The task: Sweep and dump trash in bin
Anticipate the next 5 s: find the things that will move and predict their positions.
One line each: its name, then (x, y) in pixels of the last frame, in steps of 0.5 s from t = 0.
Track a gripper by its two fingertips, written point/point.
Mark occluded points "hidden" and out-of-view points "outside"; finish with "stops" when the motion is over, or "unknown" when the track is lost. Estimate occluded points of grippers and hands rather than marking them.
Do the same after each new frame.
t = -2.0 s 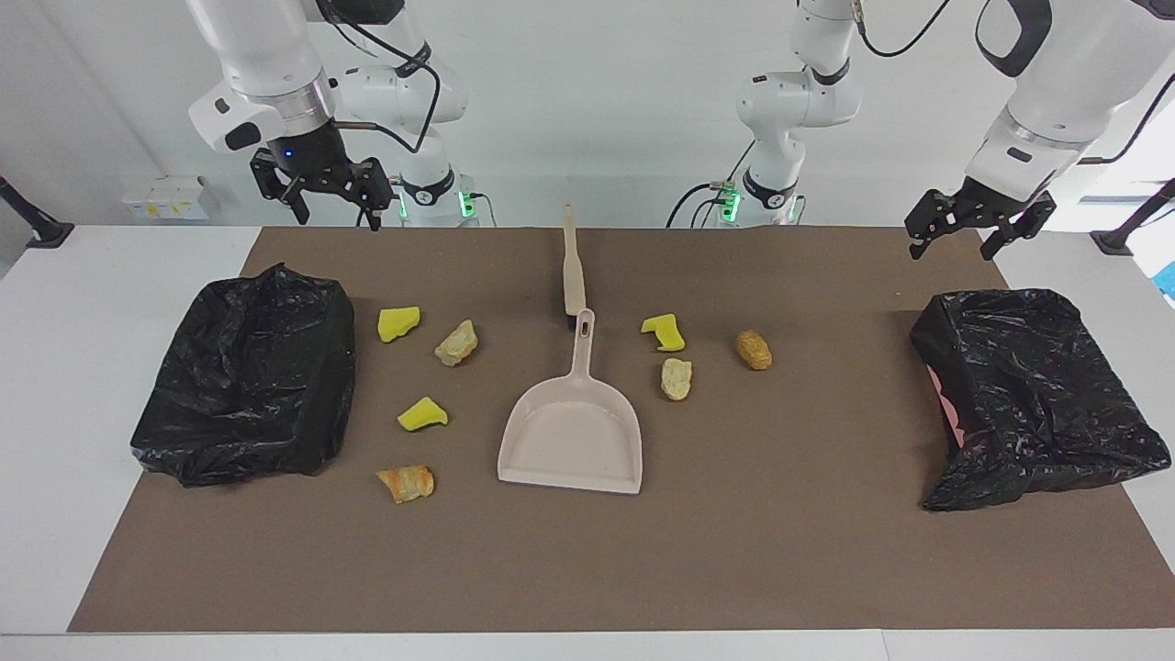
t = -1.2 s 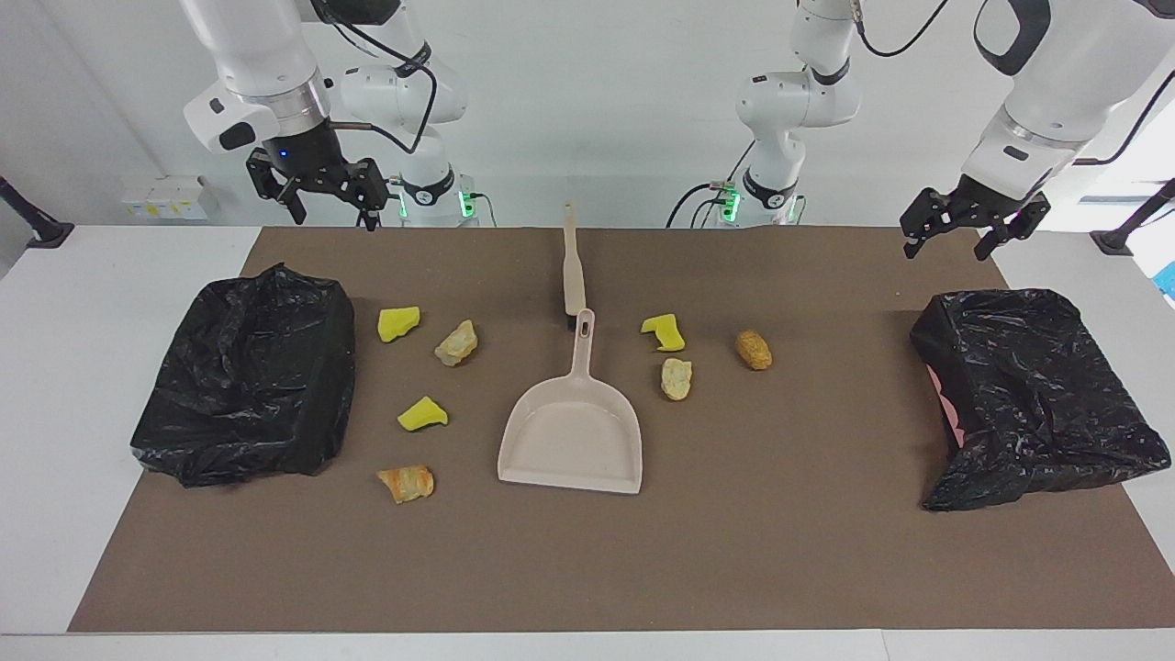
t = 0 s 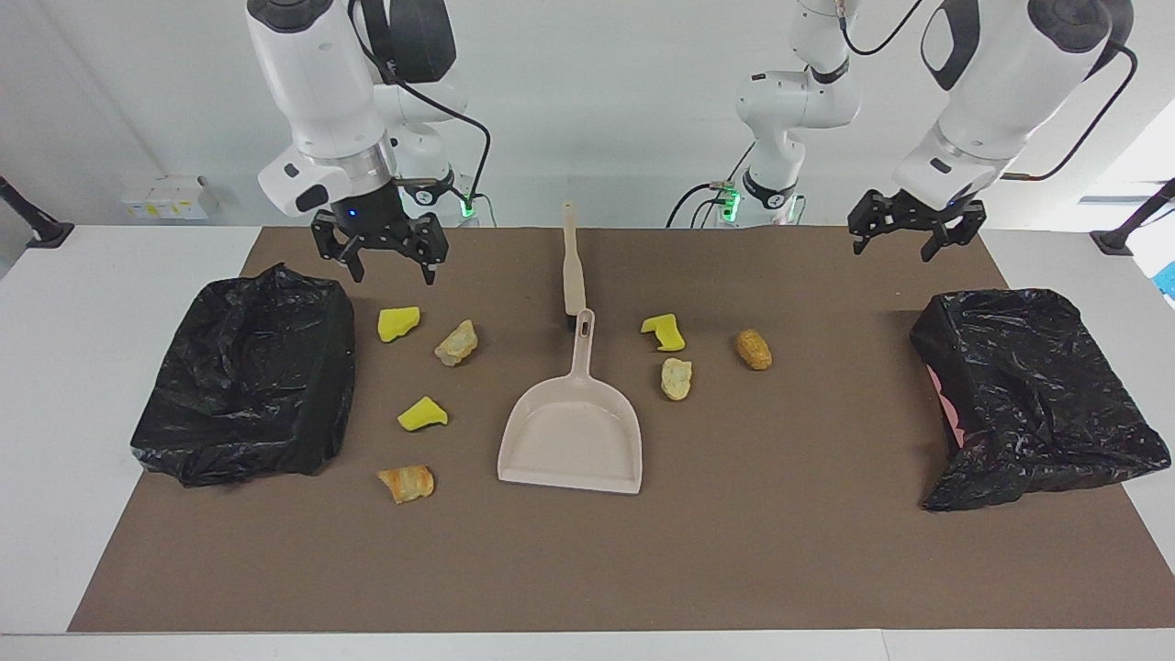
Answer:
beige dustpan: (571, 424) (571, 424) (571, 424) (571, 424) (571, 424) (570, 424) (566, 425) (559, 427) (563, 411) (558, 399) (548, 380)
beige hand brush: (573, 272) (573, 272) (573, 272) hidden hidden hidden hidden (572, 272) (570, 273) (590, 273) (648, 288)
robot's left gripper: (825, 248)/(886, 258) (744, 250)/(796, 266) (692, 272)/(736, 291) (624, 251)/(666, 264) (582, 228)/(624, 237) (552, 222)/(595, 229) (550, 229)/(592, 233) (556, 237)/(582, 240) (566, 239)/(578, 240) (613, 241)/(626, 240) (672, 270)/(685, 268)
robot's right gripper: (382, 299)/(446, 300) (462, 330)/(523, 332) (509, 345)/(565, 348) (561, 348)/(613, 353) (558, 352)/(608, 358) (567, 355)/(591, 358) (561, 356)/(578, 358) (523, 356)/(539, 348) (482, 374)/(493, 361) (470, 376)/(474, 361) (469, 355)/(471, 340)

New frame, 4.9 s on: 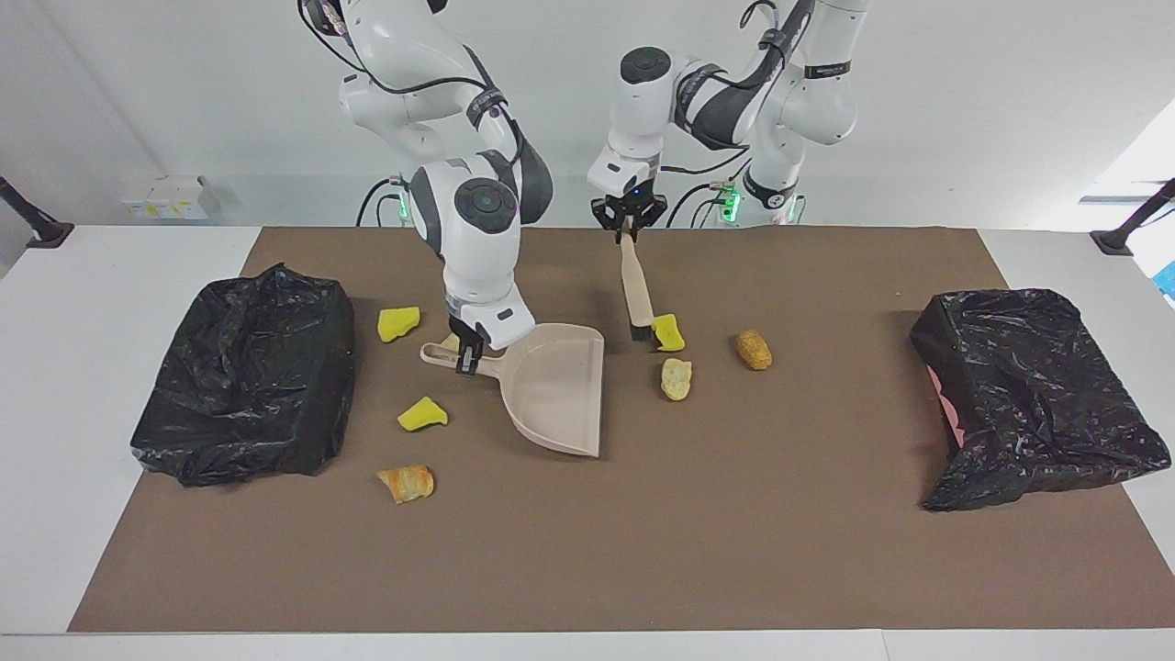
beige dustpan: (545, 384) (563, 359) (574, 344) (578, 339) (580, 336) (580, 337) (580, 338) (580, 338) (582, 342) (575, 346) (555, 352)
beige hand brush: (635, 283) (717, 314) (781, 333) (791, 335) (731, 333) (642, 323) (604, 314) (602, 299) (626, 296) (638, 298) (660, 310)
yellow sponge piece: (663, 330) (663, 330) (663, 330) (663, 330) (651, 326) (612, 315) (584, 305) (586, 301) (602, 311) (605, 331) (589, 337)
pale bread piece: (676, 378) (676, 378) (676, 378) (676, 378) (670, 379) (640, 380) (613, 375) (606, 373) (602, 376) (597, 383) (576, 389)
golden brown nugget: (753, 349) (753, 349) (753, 349) (751, 349) (707, 346) (619, 347) (578, 349) (578, 349) (580, 353) (574, 357) (555, 363)
robot's left gripper: (664, 265)/(677, 263) (733, 286)/(746, 285) (794, 295)/(808, 294) (760, 296)/(773, 295) (695, 294)/(707, 293) (610, 285)/(622, 286) (589, 275)/(601, 276) (591, 243)/(604, 244) (612, 255)/(625, 256) (611, 254)/(623, 254) (657, 272)/(669, 271)
robot's right gripper: (468, 358)/(470, 343) (504, 340)/(505, 326) (507, 340)/(508, 326) (511, 336)/(512, 323) (513, 336)/(513, 323) (512, 336)/(513, 323) (511, 337)/(512, 324) (511, 337)/(512, 324) (512, 343)/(513, 330) (507, 345)/(508, 332) (479, 354)/(481, 340)

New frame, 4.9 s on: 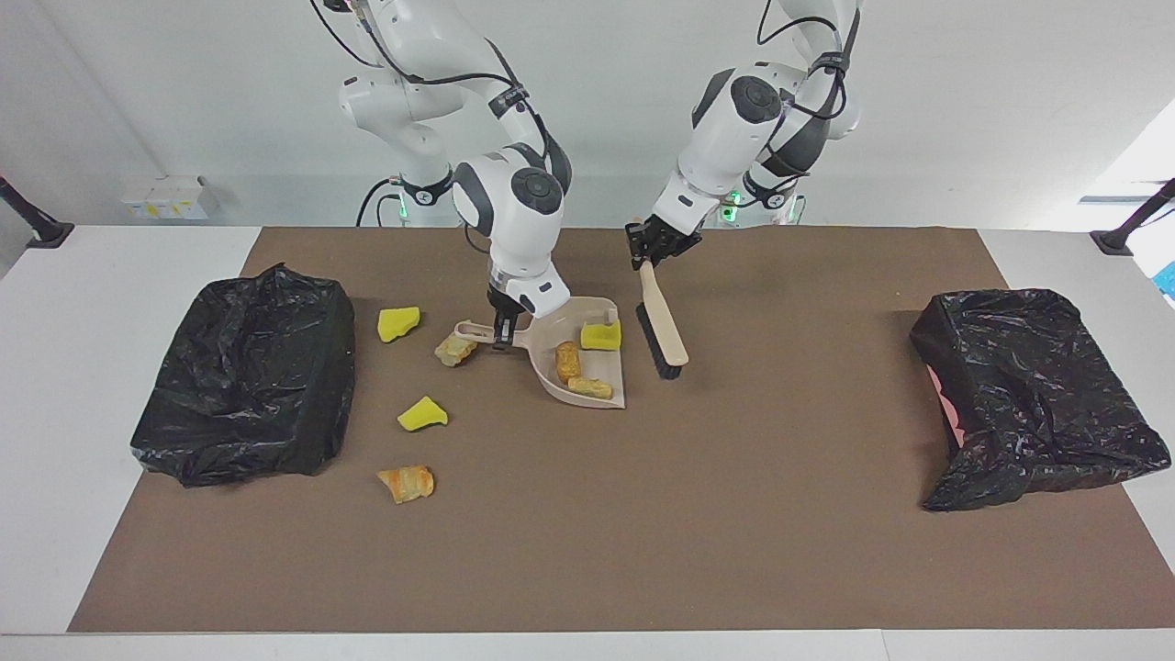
beige dustpan: (567, 351) (492, 358) (371, 336) (285, 322) (237, 321) (206, 319) (198, 313) (179, 304) (180, 305) stops
beige hand brush: (661, 312) (655, 299) (634, 291) (618, 286) stops
yellow sponge piece: (600, 336) (531, 342) (403, 315) (313, 299) (266, 300) (240, 300) (238, 293) (218, 287) (234, 294) (265, 300) (272, 303)
pale bread piece: (589, 387) (507, 398) (378, 377) (286, 365) (248, 362) (235, 353) (257, 372) (273, 404) stops
golden brown nugget: (567, 362) (490, 369) (365, 347) (276, 333) (232, 330) (243, 332) (289, 341) stops
robot's left gripper: (652, 272)/(665, 271) (635, 257)/(648, 256) (606, 248)/(618, 247) (606, 263)/(643, 258) (655, 300)/(698, 289) (748, 315)/(799, 311) (839, 306)/(896, 309) (897, 290)/(958, 294) (907, 262)/(971, 266) (906, 243)/(969, 246) (905, 236)/(968, 239)
robot's right gripper: (488, 352)/(490, 338) (413, 352)/(418, 338) (289, 333)/(295, 318) (168, 310)/(177, 295) (111, 303)/(121, 288) (105, 287)/(114, 272) (104, 269)/(112, 253) (82, 254)/(90, 238) (92, 249)/(102, 235) (97, 241)/(108, 226) (58, 226)/(70, 211)

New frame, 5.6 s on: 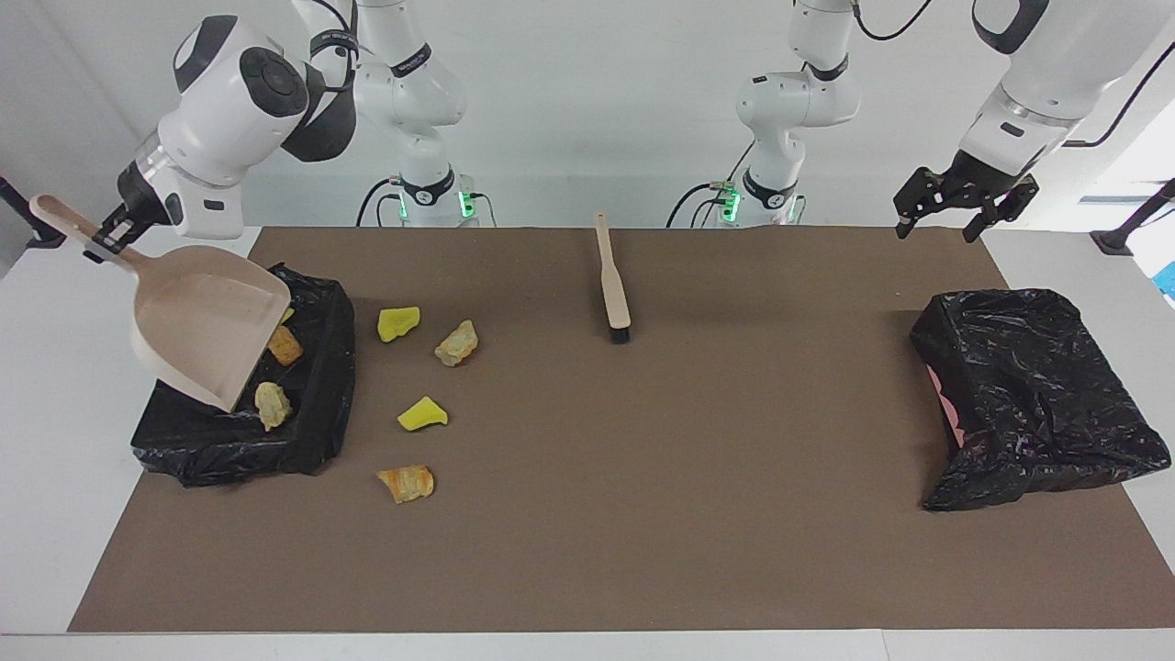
beige dustpan: (200, 319) (359, 367) (480, 404) (548, 429) (592, 442) (622, 452) stops
robot's left gripper: (903, 235)/(966, 238) (901, 236)/(965, 239) (897, 236)/(960, 239) (895, 236)/(957, 240) (892, 240)/(954, 243) (889, 244)/(951, 247) (859, 265)/(921, 271) (805, 306)/(865, 315) (722, 349)/(778, 356) (646, 353)/(699, 357) (617, 360)/(669, 364)
robot's right gripper: (172, 282)/(189, 270) (343, 294)/(361, 287) (458, 327)/(478, 324) (545, 353)/(564, 353) (594, 378)/(612, 378) (610, 378)/(627, 378) (604, 373)/(643, 374) (580, 320)/(634, 321) (581, 257)/(628, 255) (579, 235)/(621, 233) (587, 233)/(621, 232)

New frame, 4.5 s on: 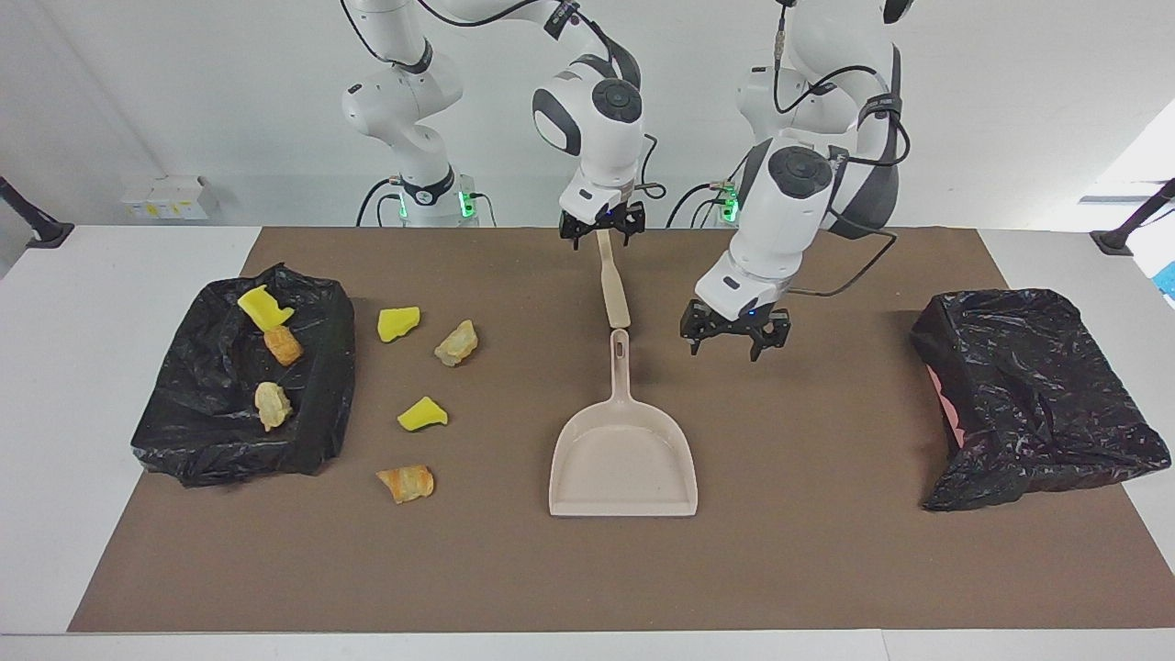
beige dustpan: (622, 452) (622, 452) (622, 452) (623, 452) (631, 455) (662, 469) (692, 439) (686, 404) (663, 378) (615, 359) (606, 358)
beige hand brush: (613, 285) (613, 285) (613, 285) (607, 279) (591, 269) (524, 265) (452, 266) (410, 262) (398, 258) (445, 296) (525, 316)
yellow sponge piece: (397, 323) (397, 323) (397, 323) (397, 323) (397, 323) (397, 323) (397, 323) (397, 323) (397, 323) (453, 336) (535, 349)
tan bread piece: (455, 342) (455, 342) (455, 342) (455, 342) (455, 342) (455, 342) (455, 342) (455, 342) (455, 342) (483, 345) (559, 358)
robot's left gripper: (646, 353)/(699, 357) (617, 360)/(669, 364) (598, 370)/(641, 372) (610, 374)/(630, 374) (629, 382)/(647, 382) (705, 394)/(723, 400) (767, 382)/(780, 396) (756, 357)/(762, 372) (704, 338)/(707, 352) (677, 328)/(681, 342) (669, 323)/(674, 337)
robot's right gripper: (580, 235)/(622, 233) (587, 233)/(621, 232) (599, 232)/(615, 231) (601, 231)/(613, 231) (567, 208)/(580, 210) (527, 211)/(539, 216) (473, 215)/(483, 223) (450, 205)/(459, 213) (442, 224)/(452, 231) (464, 242)/(476, 246) (537, 257)/(549, 259)

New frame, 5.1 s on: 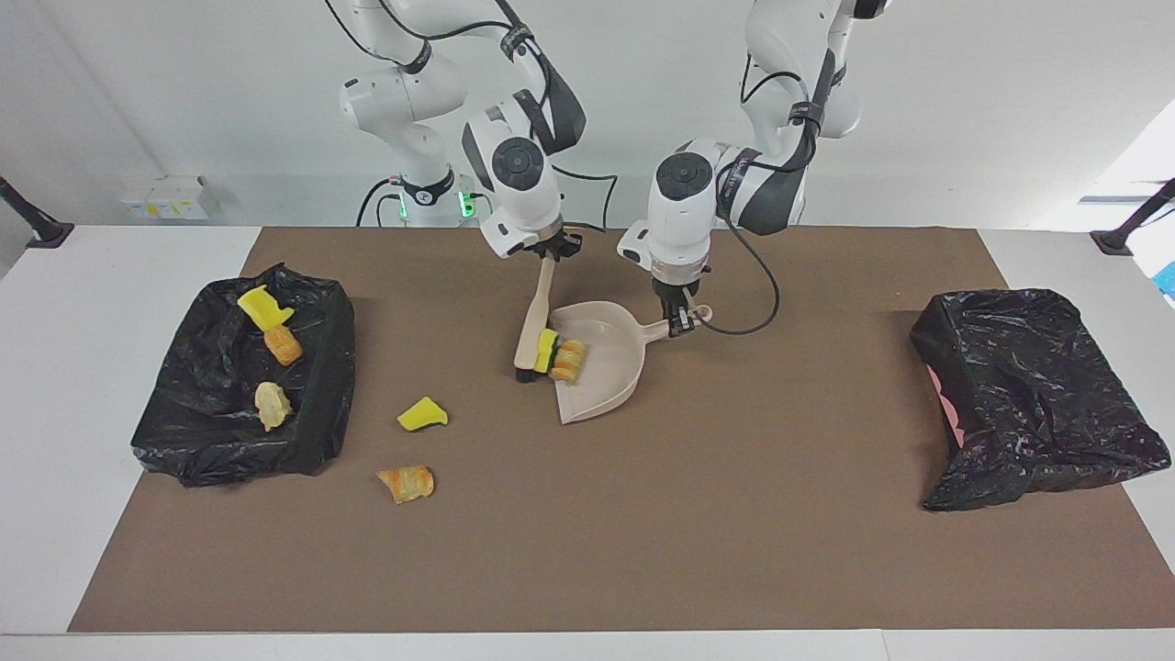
beige dustpan: (606, 358) (602, 358) (600, 360) (597, 364) (597, 368) (596, 370) (592, 373) stops
beige hand brush: (536, 318) (573, 301) (570, 307) (465, 384) (405, 407) (386, 420) (385, 433) (480, 400) (520, 375) (533, 342) (528, 339)
yellow sponge piece: (545, 351) (595, 342) (594, 344) (525, 422) (525, 422) (525, 422) (531, 420) (551, 410) (571, 403) (582, 401) (584, 401)
tan bread piece: (569, 360) (608, 362) (611, 364) (610, 366) (610, 369) (611, 371) (609, 372) (605, 371) stops
yellow sponge piece: (422, 413) (422, 413) (422, 413) (422, 413) (422, 413) (422, 413) (443, 407) (515, 387) (547, 375) (557, 365) (561, 363)
orange croissant piece: (406, 483) (406, 483) (406, 483) (406, 483) (406, 483) (406, 483) (431, 474) (516, 445) (548, 430) (553, 418) (553, 416)
robot's right gripper: (545, 256)/(558, 258) (567, 243)/(580, 243) (524, 282)/(538, 281) (458, 314)/(472, 315) (386, 341)/(401, 341) (340, 369)/(357, 368) (367, 362)/(382, 360) (466, 331)/(479, 329) (507, 292)/(520, 290) (518, 258)/(532, 255) (516, 248)/(530, 246)

